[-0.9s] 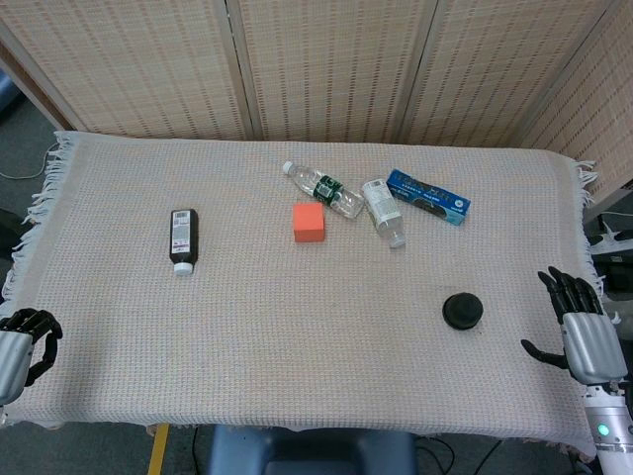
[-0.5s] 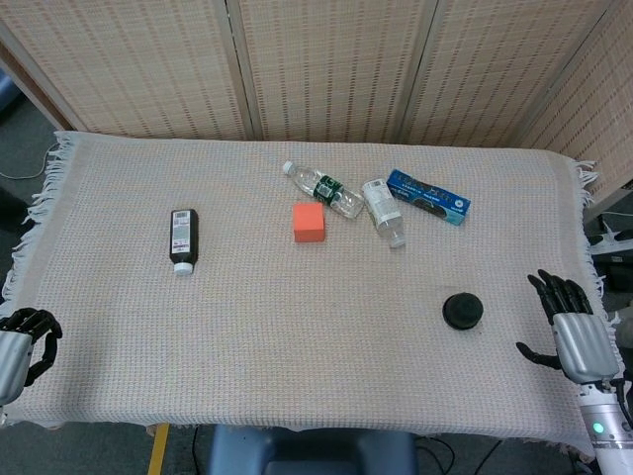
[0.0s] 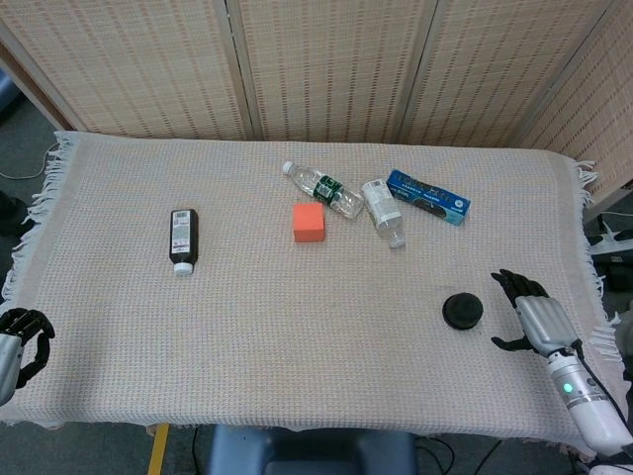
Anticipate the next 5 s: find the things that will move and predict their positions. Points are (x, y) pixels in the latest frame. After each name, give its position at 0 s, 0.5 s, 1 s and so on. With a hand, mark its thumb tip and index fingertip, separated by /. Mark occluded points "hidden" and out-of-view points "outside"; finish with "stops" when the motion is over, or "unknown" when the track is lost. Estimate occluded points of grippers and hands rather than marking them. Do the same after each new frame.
black dice cup lid: (463, 311) (463, 311) (463, 311) (463, 311) (463, 309) (463, 303) (451, 285) (472, 289) (460, 291) (455, 294) (500, 263)
black dice cup base with dice: (461, 311) (461, 311) (461, 311) (461, 311) (461, 310) (461, 303) (449, 285) (470, 289) (458, 291) (453, 294) (497, 264)
left robot hand: (46, 334)/(52, 336) (38, 333)/(46, 335) stops
right robot hand: (493, 339)/(492, 274) (471, 334)/(462, 276) (462, 334)/(453, 279) (455, 334)/(447, 279) (454, 329)/(447, 291) (453, 321)/(449, 285) (440, 304)/(438, 266) (462, 308)/(459, 270) (449, 310)/(447, 272) (446, 314)/(441, 276) (487, 283)/(489, 244)

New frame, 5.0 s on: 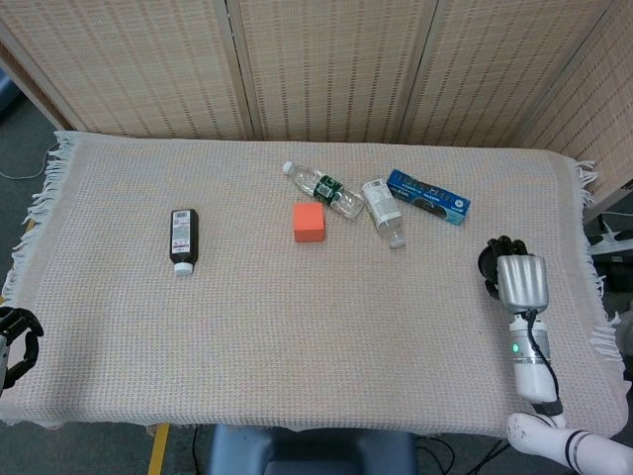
black dice cup lid: (500, 263) (453, 284) (461, 280) (475, 282) (461, 307) (457, 308) (460, 306) (459, 305) (459, 303) (460, 297) (477, 303)
black dice cup base with dice: (497, 264) (450, 284) (458, 281) (473, 282) (458, 307) (454, 309) (458, 306) (457, 305) stops
right robot hand: (487, 283)/(489, 244) (441, 304)/(441, 263) (447, 300)/(448, 260) (464, 301)/(461, 263) (451, 326)/(446, 289) (448, 328)/(442, 291) (454, 327)/(443, 277) (455, 324)/(444, 273) (457, 321)/(447, 278) (459, 316)/(452, 279) (473, 319)/(468, 284)

